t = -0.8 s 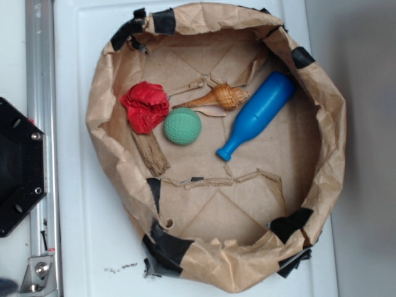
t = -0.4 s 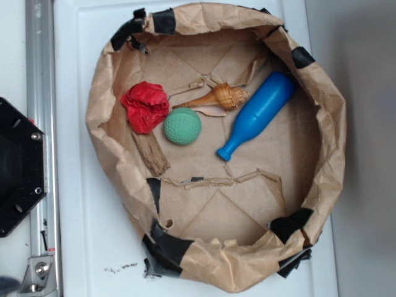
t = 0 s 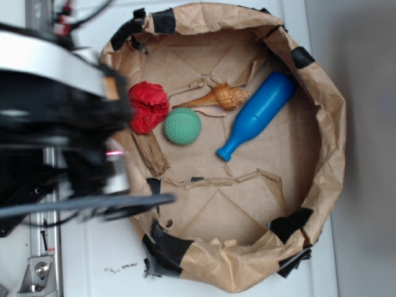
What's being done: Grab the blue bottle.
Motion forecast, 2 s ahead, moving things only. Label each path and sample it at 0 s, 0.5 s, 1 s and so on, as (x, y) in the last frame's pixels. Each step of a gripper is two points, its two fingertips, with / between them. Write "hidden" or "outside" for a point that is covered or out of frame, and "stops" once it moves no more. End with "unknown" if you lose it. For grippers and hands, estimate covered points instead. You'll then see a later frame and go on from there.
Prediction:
blue plastic bottle: (260, 112) (260, 112) (252, 117) (233, 128) (213, 140)
green dimpled ball: (183, 126) (183, 126) (181, 127) (176, 129) (171, 131)
robot's right gripper: (107, 89)/(121, 163) (220, 86)/(235, 147) (259, 91)/(275, 141) (245, 111)/(252, 155) (220, 130)/(223, 183)

